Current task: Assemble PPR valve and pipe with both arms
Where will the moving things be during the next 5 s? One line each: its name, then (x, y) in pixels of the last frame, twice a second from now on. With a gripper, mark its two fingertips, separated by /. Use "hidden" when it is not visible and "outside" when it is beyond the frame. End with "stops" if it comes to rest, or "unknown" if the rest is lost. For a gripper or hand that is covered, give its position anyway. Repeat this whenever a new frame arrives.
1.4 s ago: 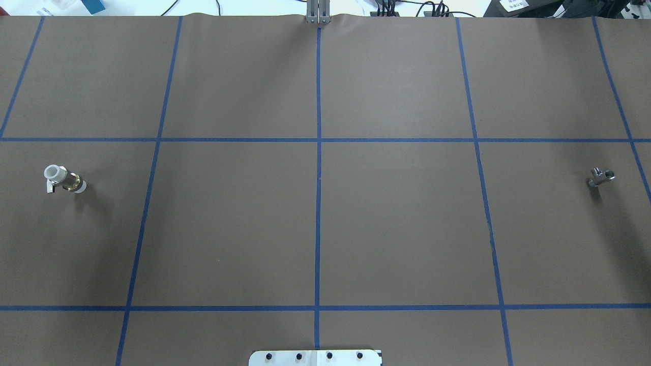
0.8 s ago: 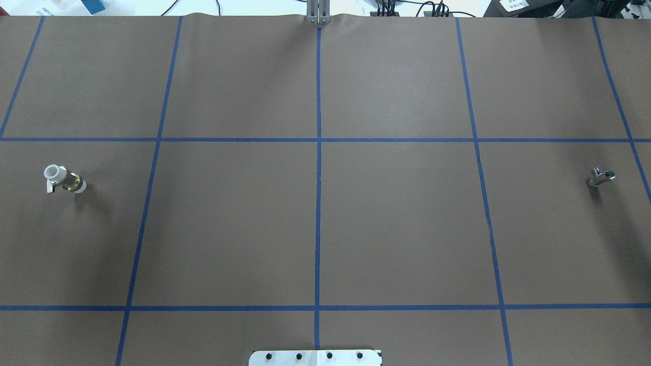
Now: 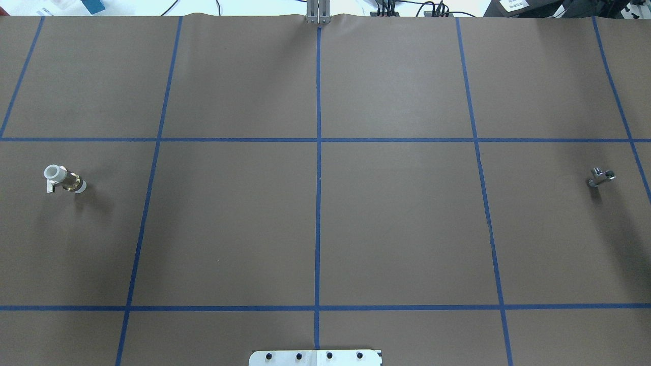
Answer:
white and brass PPR valve: (65, 180) (65, 180) (65, 180) (65, 180) (65, 180) (65, 180) (65, 180) (65, 179) (69, 169) (133, 131) (235, 123)
robot's left gripper: outside outside (0, 152)/(44, 152) (31, 173)/(73, 175) (36, 177)/(77, 179) (43, 174)/(81, 176) (47, 175)/(80, 176) (54, 175)/(74, 176) (59, 164)/(78, 165) (119, 123)/(140, 124) (233, 118)/(255, 118)

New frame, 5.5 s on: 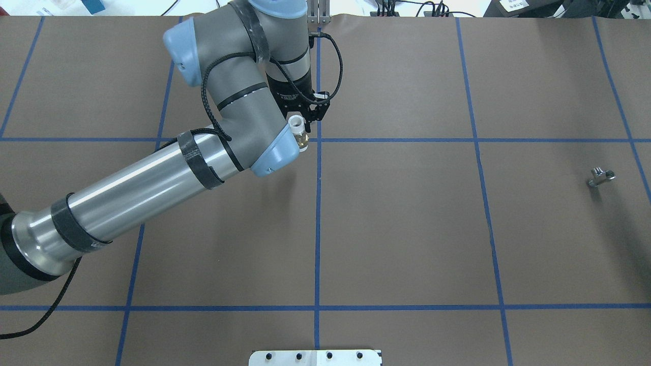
white and brass PPR valve: (297, 132) (310, 149) (313, 157) (314, 160) (315, 164) (315, 166) stops
robot's left gripper: (287, 128)/(306, 128) (302, 147)/(321, 147) (304, 153)/(323, 153) (307, 157)/(326, 157) (309, 160)/(327, 160) (307, 162)/(325, 161) (305, 162)/(329, 161) (302, 157)/(340, 156) (289, 128)/(330, 126) (243, 103)/(286, 104) (234, 99)/(278, 100)
robot's right gripper: outside outside outside outside outside outside outside outside outside (615, 154)/(648, 144) (597, 168)/(627, 157)

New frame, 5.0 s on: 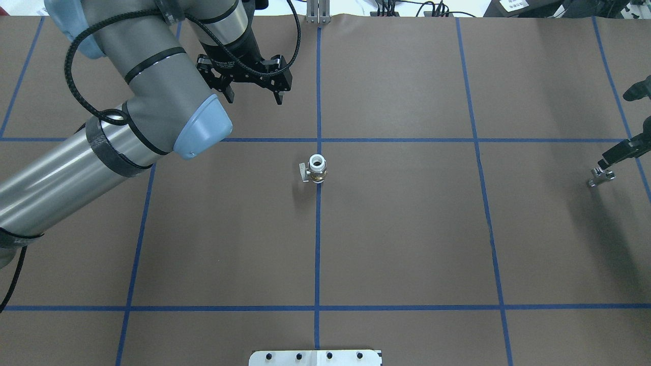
small chrome pipe fitting: (601, 177) (601, 177) (601, 177) (601, 177) (601, 177) (601, 177) (601, 176) (602, 167) (589, 141) (520, 103) (426, 115)
robot's left gripper: (234, 99)/(278, 100) (234, 99)/(278, 100) (234, 99)/(278, 100) (234, 99)/(278, 100) (234, 99)/(278, 100) (233, 99)/(277, 101) (234, 99)/(277, 101) (233, 100)/(276, 101) (218, 104)/(261, 106) (159, 96)/(199, 104) (113, 96)/(151, 107)
robot's right gripper: (597, 168)/(627, 157) (587, 174)/(612, 164) (591, 177)/(609, 170) (594, 180)/(610, 174) (596, 180)/(610, 175) (596, 181)/(610, 176) (596, 180)/(608, 176) (597, 173)/(605, 170) (587, 137)/(596, 135) (519, 89)/(531, 88) (420, 106)/(432, 107)

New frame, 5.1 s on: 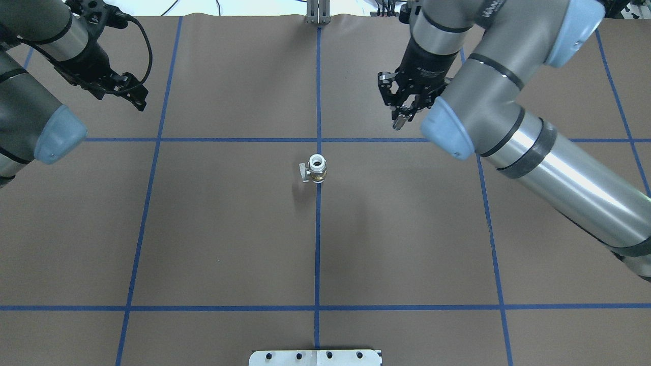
small chrome pipe fitting: (401, 118) (361, 138) hidden hidden hidden hidden hidden hidden hidden hidden hidden
robot's left gripper: (106, 97)/(144, 108) (78, 103)/(115, 115) (70, 107)/(106, 119) stops
robot's right gripper: (397, 117)/(409, 117) (338, 148)/(350, 149) (320, 154)/(333, 155) (307, 148)/(320, 149) (310, 149)/(322, 150) (312, 154)/(323, 154) stops

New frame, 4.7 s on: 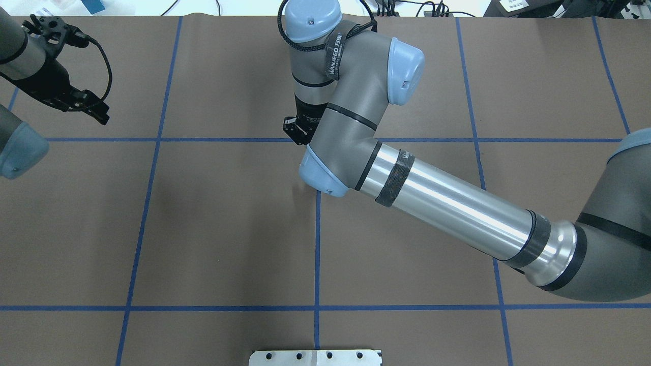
robot's left gripper: (70, 109)/(106, 121) (70, 109)/(106, 121) (70, 109)/(106, 122) (70, 110)/(107, 122) (70, 110)/(107, 122) (70, 109)/(107, 122) (33, 102)/(69, 117) outside outside outside outside
robot's right gripper: (315, 154)/(326, 155) (314, 156)/(325, 157) (313, 156)/(325, 157) (313, 156)/(325, 157) (310, 157)/(331, 158) (298, 146)/(339, 149) (361, 94)/(406, 100) (534, 77)/(578, 72) outside outside outside

